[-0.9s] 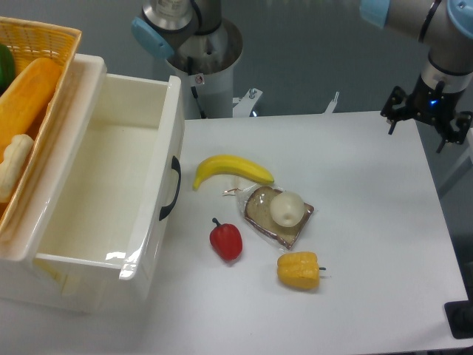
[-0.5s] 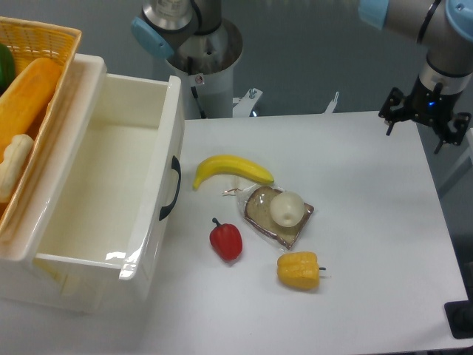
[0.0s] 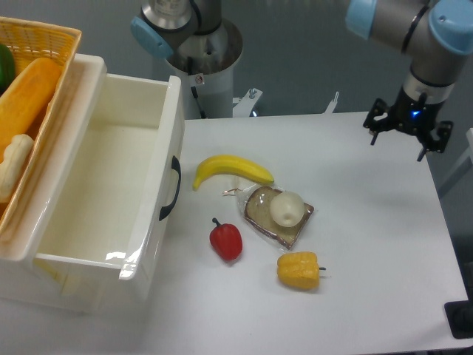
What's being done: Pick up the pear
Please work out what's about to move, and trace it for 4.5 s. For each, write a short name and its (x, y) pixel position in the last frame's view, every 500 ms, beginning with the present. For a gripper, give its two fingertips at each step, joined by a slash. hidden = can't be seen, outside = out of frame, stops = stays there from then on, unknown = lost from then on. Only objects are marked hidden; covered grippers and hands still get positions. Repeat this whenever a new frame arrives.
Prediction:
pale round pear: (287, 209) (287, 209) (287, 209) (287, 209) (287, 209) (287, 209) (288, 210) (294, 211) (325, 209) (353, 196)
gripper: (417, 159)/(375, 144) (376, 163)/(335, 154) (337, 178)/(298, 172) (321, 188)/(283, 183) (318, 196)/(281, 192) (311, 207)/(274, 204) (305, 211)/(271, 208) (300, 212)/(282, 211) (331, 212)/(317, 210) (367, 191)/(358, 189)

